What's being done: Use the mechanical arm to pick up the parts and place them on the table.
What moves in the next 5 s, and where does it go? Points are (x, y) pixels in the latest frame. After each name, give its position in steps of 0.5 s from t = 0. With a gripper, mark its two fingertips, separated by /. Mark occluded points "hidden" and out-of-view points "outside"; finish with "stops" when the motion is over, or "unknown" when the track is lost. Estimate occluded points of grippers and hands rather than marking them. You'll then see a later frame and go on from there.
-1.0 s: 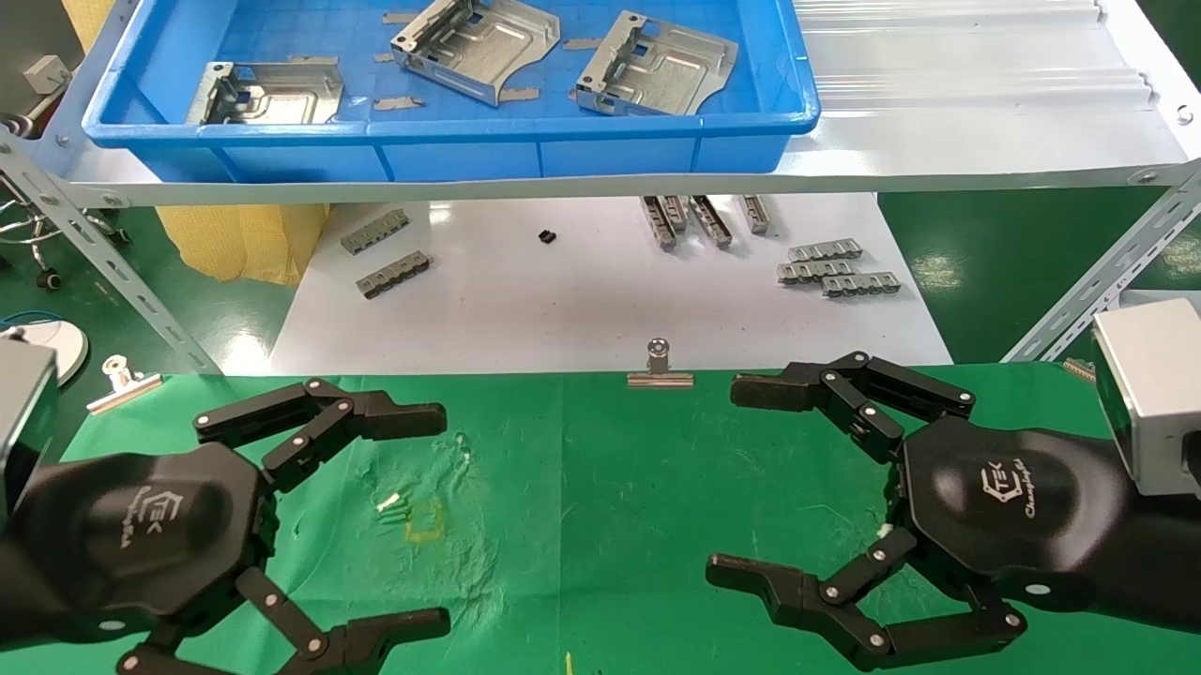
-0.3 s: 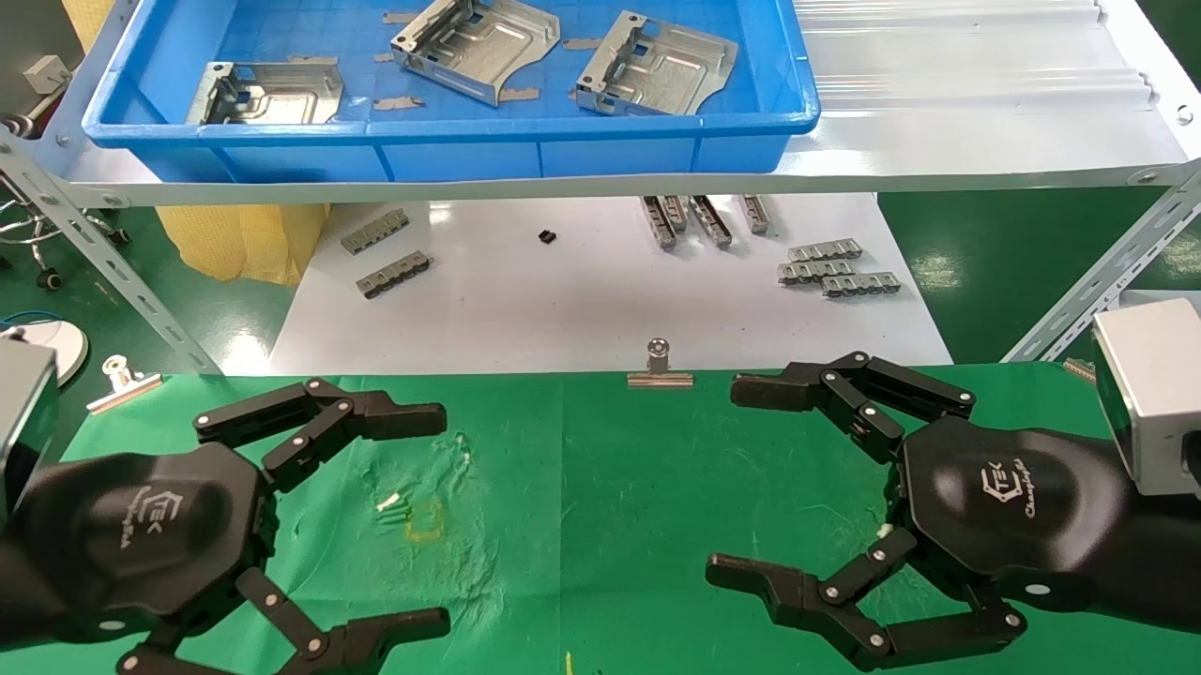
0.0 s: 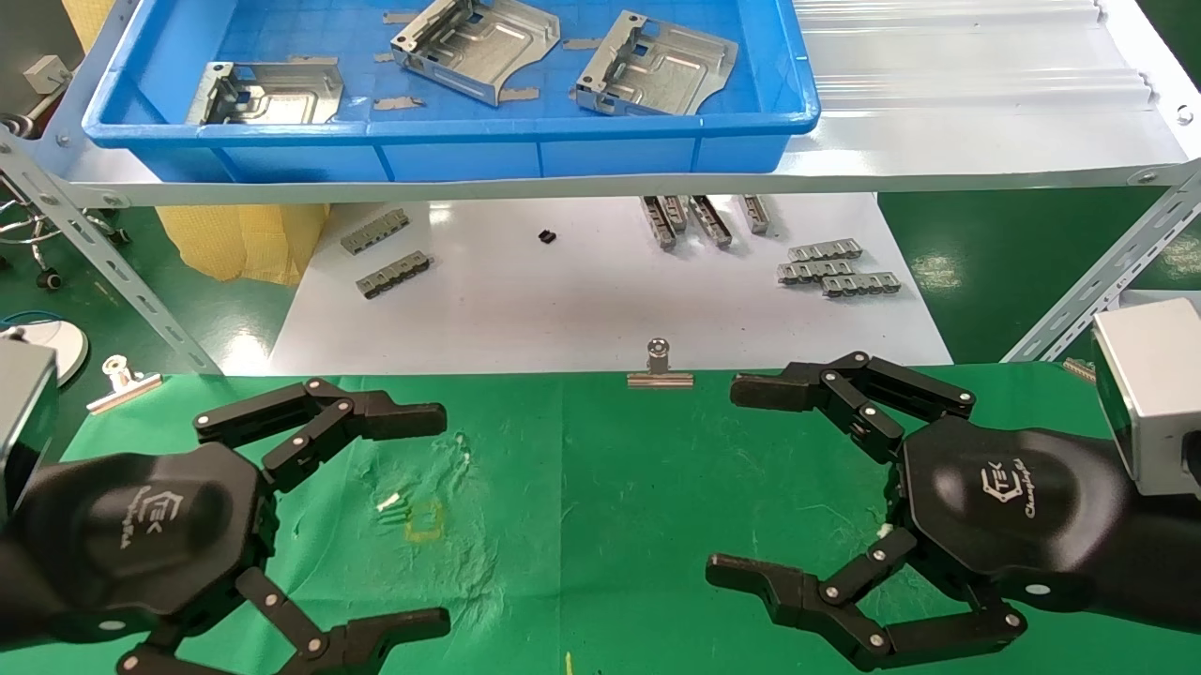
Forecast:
silver stamped metal bracket: (473, 43) (473, 43) (473, 43) (473, 43) (473, 43) (473, 43) (473, 43) (473, 43) (474, 43) (479, 36) (482, 7)
robot's left gripper: (451, 618)/(449, 446) (451, 618)/(449, 446) (451, 618)/(449, 446) (451, 618)/(449, 446) (455, 567)/(449, 404) (486, 109)/(433, 32) (493, 32)/outside (487, 45)/(425, 3) (479, 41)/(436, 15) (466, 16)/(448, 6) outside
robot's right gripper: (812, 545)/(812, 393) (812, 545)/(812, 393) (810, 543)/(811, 394) (797, 523)/(799, 406) (781, 487)/(783, 431) (778, 464)/(779, 450) stops

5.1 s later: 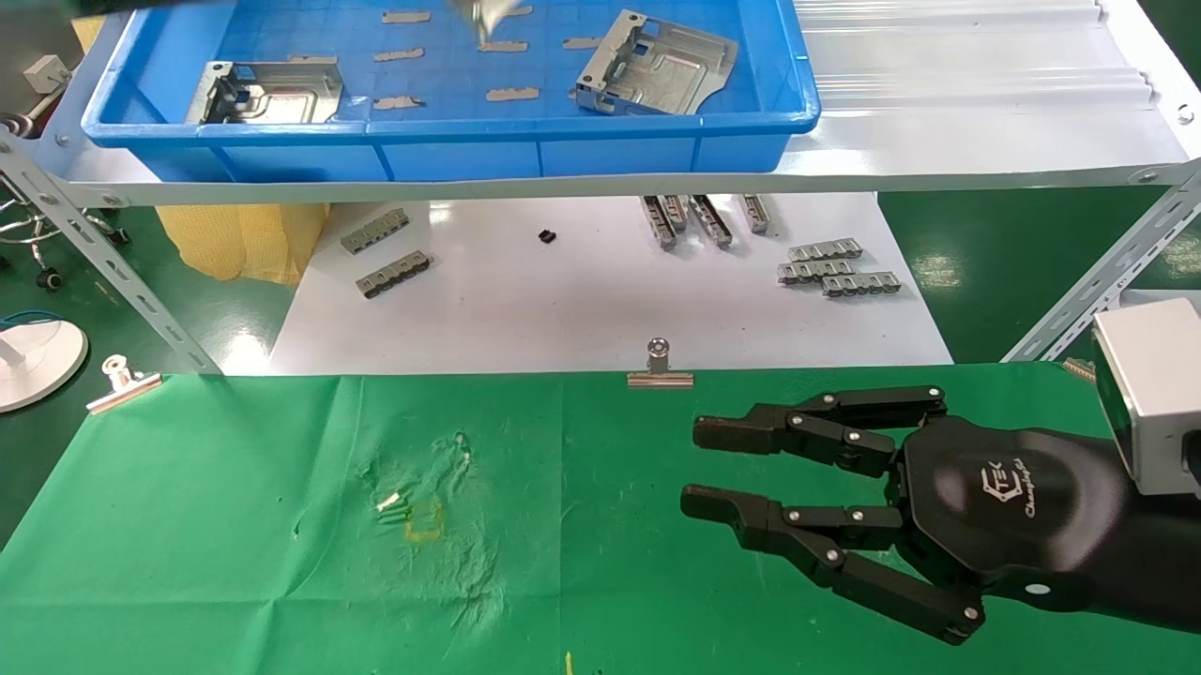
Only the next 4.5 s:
silver stamped metal bracket: (482, 0) (481, 216) (415, 483) (418, 531) (433, 516) stops
robot's left gripper: outside (477, 166)/(472, 150) (439, 419)/(439, 404) (435, 477)/(437, 463) (436, 460)/(436, 434) (428, 433)/(413, 382) (429, 436)/(407, 362) (435, 435)/(411, 349) (439, 458)/(419, 355) (446, 538)/(435, 400)
robot's right gripper: (779, 474)/(780, 442) (788, 506)/(791, 416) (805, 536)/(806, 398) (812, 545)/(812, 394) stops

